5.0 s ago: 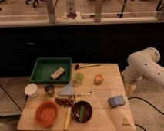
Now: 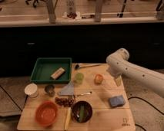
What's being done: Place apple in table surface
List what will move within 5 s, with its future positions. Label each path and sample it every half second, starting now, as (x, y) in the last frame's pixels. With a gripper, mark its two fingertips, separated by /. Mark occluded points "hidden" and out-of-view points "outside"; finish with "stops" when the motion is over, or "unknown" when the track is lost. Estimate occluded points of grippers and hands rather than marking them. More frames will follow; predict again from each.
robot gripper: (118, 86)/(120, 85) (115, 85)/(119, 84) (113, 84)/(118, 83) (111, 83)/(117, 83) (108, 82)/(116, 82) (106, 80)/(115, 81) (104, 79)/(114, 81) (101, 78)/(113, 80) (99, 77)/(112, 79) (97, 76)/(111, 78) (94, 75)/(110, 78)

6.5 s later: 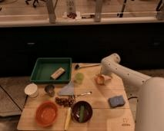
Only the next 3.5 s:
robot gripper: (96, 75)/(112, 78) (96, 76)/(113, 79) (96, 76)/(113, 79) (95, 77)/(112, 79) (93, 79)/(110, 80) (92, 80)/(110, 81) (93, 81)/(108, 82) (96, 82)/(105, 83)

